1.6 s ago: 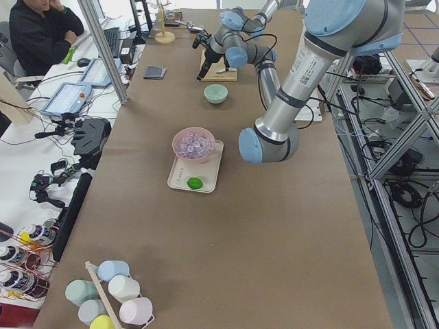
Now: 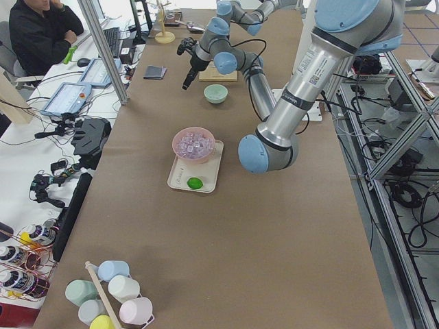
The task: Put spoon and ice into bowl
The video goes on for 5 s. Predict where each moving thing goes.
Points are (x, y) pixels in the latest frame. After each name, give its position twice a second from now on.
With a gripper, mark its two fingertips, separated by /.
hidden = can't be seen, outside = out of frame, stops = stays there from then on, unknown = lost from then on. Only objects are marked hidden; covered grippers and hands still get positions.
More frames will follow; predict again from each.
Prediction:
robot's left gripper: (183, 90)/(191, 79) (165, 110)/(174, 100) (161, 115)/(170, 105) (159, 122)/(169, 112) (160, 138)/(169, 128) (164, 170)/(173, 154) (187, 206)/(193, 184) (201, 225)/(203, 201) (204, 230)/(205, 205) (202, 229)/(203, 205) (203, 233)/(204, 209)
robot's right gripper: (221, 67)/(220, 66) (219, 79)/(218, 78) (221, 89)/(221, 87) (216, 83)/(215, 76) (200, 43)/(198, 38) (202, 22)/(200, 17) (211, 11)/(211, 5) (218, 5)/outside stops

